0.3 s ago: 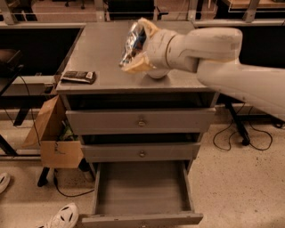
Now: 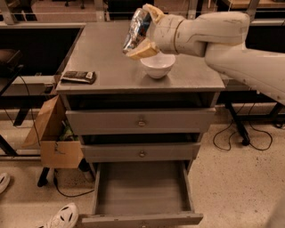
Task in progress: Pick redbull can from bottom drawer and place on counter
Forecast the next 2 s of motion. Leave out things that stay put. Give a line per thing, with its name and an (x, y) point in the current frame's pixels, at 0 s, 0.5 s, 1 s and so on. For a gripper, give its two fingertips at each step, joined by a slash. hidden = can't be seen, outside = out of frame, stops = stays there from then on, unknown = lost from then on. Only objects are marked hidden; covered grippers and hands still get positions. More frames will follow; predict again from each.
silver and blue Red Bull can: (137, 31) (131, 30) (126, 36) (126, 46) (127, 51)
robot gripper: (144, 6)/(127, 55) (138, 5)/(124, 51) (131, 14)/(119, 56) (132, 25)/(120, 63) (133, 31)/(122, 67)

